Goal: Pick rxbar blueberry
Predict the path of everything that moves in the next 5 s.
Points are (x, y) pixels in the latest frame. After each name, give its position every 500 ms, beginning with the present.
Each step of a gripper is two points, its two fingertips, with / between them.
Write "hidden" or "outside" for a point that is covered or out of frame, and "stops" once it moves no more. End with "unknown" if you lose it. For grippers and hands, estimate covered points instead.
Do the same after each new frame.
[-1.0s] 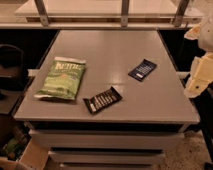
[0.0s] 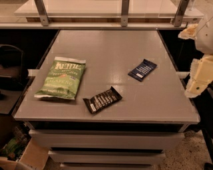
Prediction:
robot gripper: (179, 36)/(188, 96) (166, 36)/(183, 91) (161, 37)/(183, 90) (159, 35)/(183, 88) (147, 32)/(179, 80) (133, 36)/(172, 76) (122, 46)/(163, 78) (116, 52)/(157, 78) (114, 55)/(154, 77) (116, 59)/(154, 77) (123, 64)/(153, 77)

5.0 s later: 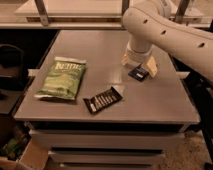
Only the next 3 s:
blue rxbar blueberry bar: (142, 70) (135, 67) (133, 64) (133, 61) (133, 56) (133, 53) (133, 52)
robot gripper: (123, 64)/(153, 77) (126, 63)/(144, 71) (127, 60)/(141, 67) (127, 57)/(142, 64) (128, 51)/(142, 59) (128, 49)/(142, 57) (128, 48)/(142, 57)

